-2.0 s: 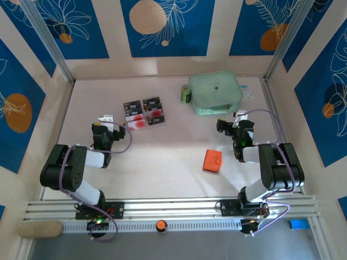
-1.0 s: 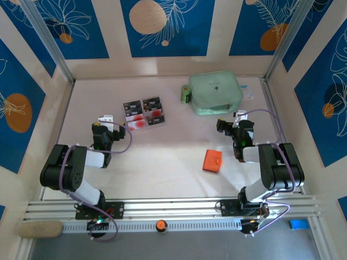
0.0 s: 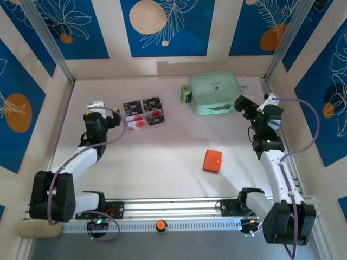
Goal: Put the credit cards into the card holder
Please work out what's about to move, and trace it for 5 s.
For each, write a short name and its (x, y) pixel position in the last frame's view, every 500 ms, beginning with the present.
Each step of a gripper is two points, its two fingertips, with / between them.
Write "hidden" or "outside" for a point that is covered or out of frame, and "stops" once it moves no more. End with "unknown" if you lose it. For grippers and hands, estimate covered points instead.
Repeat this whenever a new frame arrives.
clear card stand with credit cards: (144, 113) (144, 113) (144, 113) (147, 113) (157, 111) (162, 111) stops
orange card holder: (213, 161) (213, 161) (213, 161) (213, 161) (213, 161) (213, 161) (213, 161) (212, 161) (212, 161) (207, 155) (186, 135)
robot's left gripper: (92, 110)/(112, 106) (112, 111)/(127, 101) (118, 112)/(131, 101) (125, 105)/(136, 94) (141, 101)/(152, 92) (136, 102)/(149, 94) (123, 104)/(140, 97) (121, 101)/(139, 95) (129, 102)/(147, 96) (139, 106)/(155, 99) (139, 121)/(153, 112)
robot's right gripper: (248, 96)/(264, 107) (205, 122)/(221, 127) (206, 125)/(222, 131) (211, 126)/(227, 132) (213, 126)/(229, 133) (214, 135)/(229, 142) (220, 157)/(230, 163) (219, 162)/(226, 168) (218, 162)/(224, 167) (219, 163)/(219, 163) (198, 135)/(198, 135)

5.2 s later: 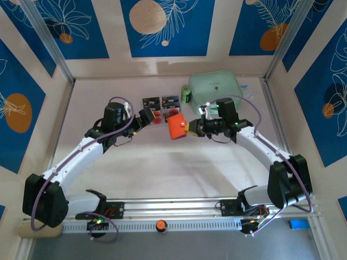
orange card holder: (177, 126) (164, 123) (162, 120) (161, 120) (162, 121) (163, 124) (164, 126) (167, 127) stops
robot's left gripper: (141, 122)/(153, 112) (151, 116)/(158, 108) (155, 112)/(159, 106) (160, 109)/(160, 108) (160, 109)/(160, 109) (162, 112)/(163, 111) (162, 114)/(163, 113) (166, 116)/(166, 115) stops
robot's right gripper: (187, 127)/(187, 127) (174, 121)/(174, 121) (171, 119)/(171, 119) (172, 121)/(173, 123) (174, 116)/(182, 119) (168, 120)/(176, 121) (173, 122)/(175, 122) (184, 124)/(187, 124) (195, 126)/(201, 127) (177, 115)/(188, 117) (187, 127)/(194, 129)

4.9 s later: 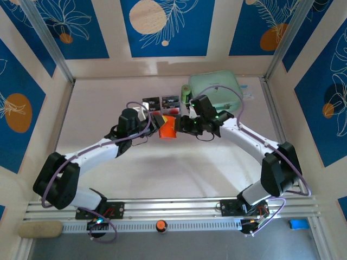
orange card holder: (168, 127) (168, 123) (169, 108) (169, 104) (170, 103) (170, 103) (171, 103) stops
robot's left gripper: (166, 115)/(166, 115) (165, 111)/(166, 110) (163, 96)/(163, 95) (164, 92)/(163, 91) (165, 93)/(165, 92) (166, 93)/(165, 92) (167, 93)/(167, 93) stops
robot's right gripper: (180, 124)/(187, 126) (196, 131)/(202, 134) (188, 110)/(192, 117) (183, 106)/(185, 111) (185, 107)/(186, 112) (183, 106)/(184, 111) (182, 104)/(183, 108) (182, 103)/(182, 106) (184, 105)/(184, 107) (184, 105)/(184, 107) (183, 104)/(183, 104)

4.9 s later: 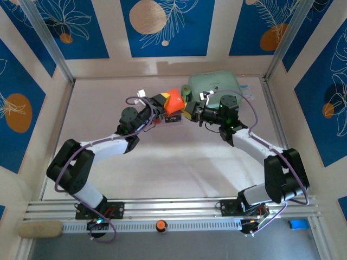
orange card holder: (173, 102) (175, 112) (176, 123) (176, 126) (177, 128) (179, 130) (176, 135) (174, 142) (171, 146) (166, 148) (168, 148)
robot's left gripper: (169, 93)/(169, 92) (166, 105)/(164, 93) (166, 103)/(180, 94) (160, 115)/(178, 112) (158, 115)/(177, 112) (152, 121)/(171, 119) (149, 129)/(168, 132) (147, 131)/(166, 137) (149, 131)/(166, 139) (143, 135)/(160, 144) (143, 133)/(160, 141)
robot's right gripper: (182, 103)/(183, 104) (186, 112)/(186, 112) (186, 123)/(186, 123) (186, 125)/(186, 125) (187, 126)/(187, 126) (190, 128)/(190, 129) (189, 130)/(189, 130) (186, 141)/(186, 141) (185, 143)/(185, 144) (182, 146)/(183, 146) (184, 147)/(190, 152)

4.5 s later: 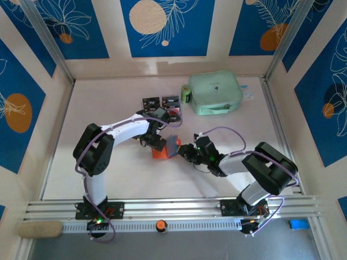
robot's right gripper: (182, 146)/(183, 147) (184, 147)/(191, 152) (184, 137)/(194, 142) (181, 143)/(192, 146) (189, 143)/(189, 143) (190, 147)/(190, 147) (190, 147)/(190, 147) (190, 146)/(193, 148) (181, 140)/(183, 141) (182, 142)/(182, 142) (191, 149)/(192, 149)

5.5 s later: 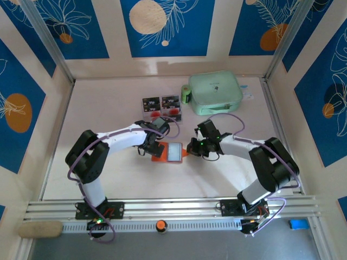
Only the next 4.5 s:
robot's left gripper: (141, 141)/(158, 148) (141, 140)/(159, 147) (142, 140)/(159, 147) (145, 137)/(163, 143) (145, 142)/(163, 147) (145, 142)/(163, 147) (146, 142)/(164, 148) (147, 141)/(164, 147) (148, 139)/(166, 144) (148, 143)/(166, 147)
robot's right gripper: (191, 148)/(191, 148) (179, 139)/(179, 139) (170, 144)/(171, 144) (168, 145)/(168, 145) (176, 140)/(177, 140) (181, 143)/(181, 143) (182, 144)/(182, 144) (181, 140)/(181, 140) (182, 142)/(182, 142) (182, 144)/(182, 144)

